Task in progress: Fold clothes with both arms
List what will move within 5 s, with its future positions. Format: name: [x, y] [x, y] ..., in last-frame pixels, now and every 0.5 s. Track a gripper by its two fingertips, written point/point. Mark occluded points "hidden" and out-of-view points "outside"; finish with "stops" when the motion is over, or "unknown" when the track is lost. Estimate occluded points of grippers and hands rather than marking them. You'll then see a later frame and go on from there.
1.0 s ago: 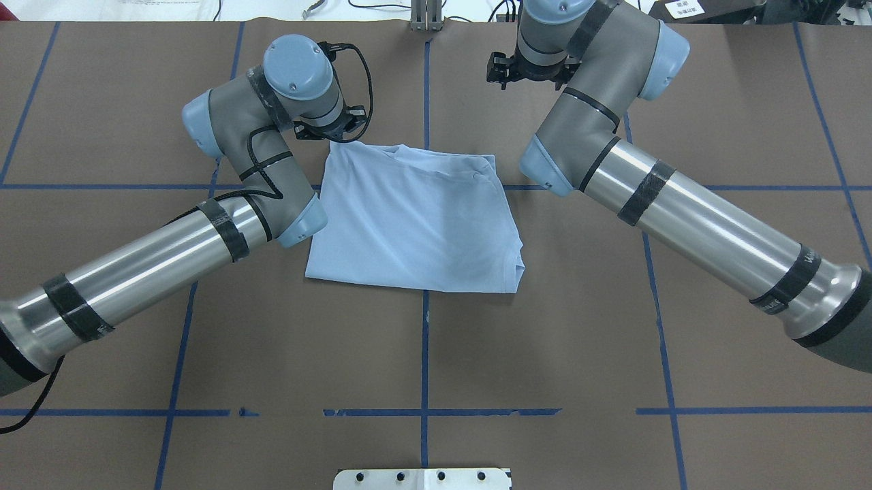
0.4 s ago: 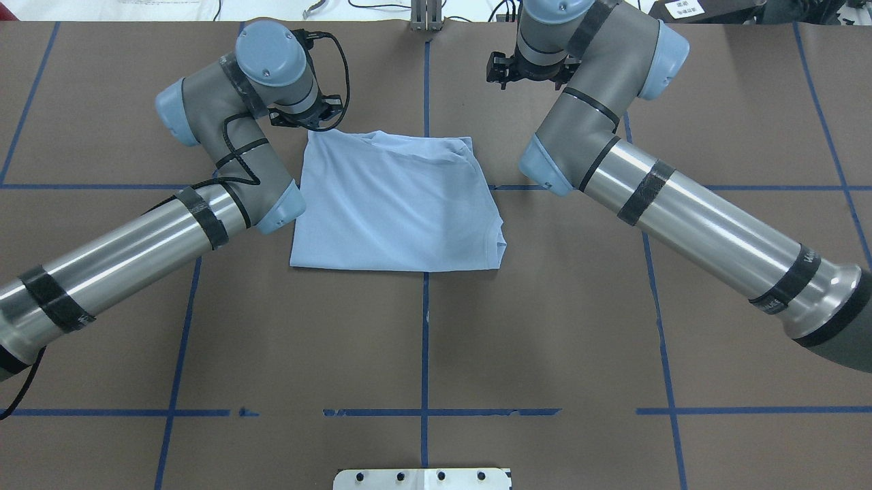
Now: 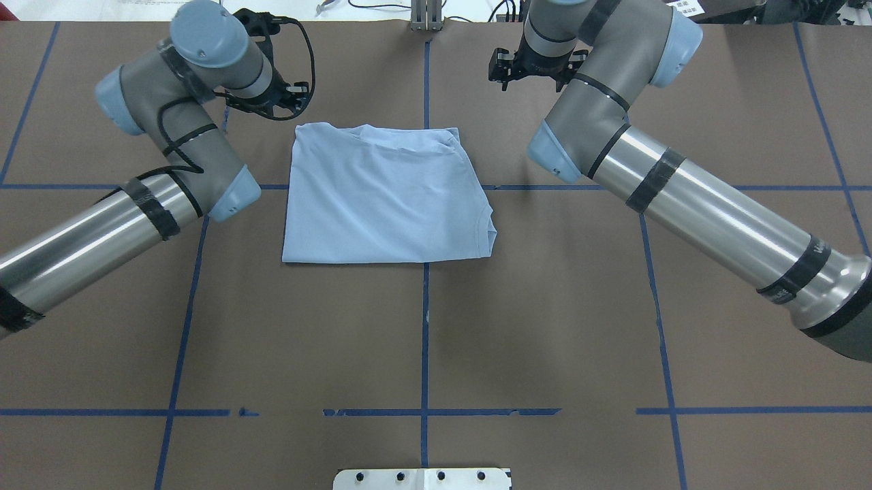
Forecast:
robot's left gripper: [275, 112]/[295, 111] [156, 90]/[203, 97] [2, 99]/[49, 116] outside outside outside outside stops
robot's right gripper: [506, 86]/[556, 87] [592, 64]/[644, 59] [770, 85]/[822, 73] outside outside outside stops

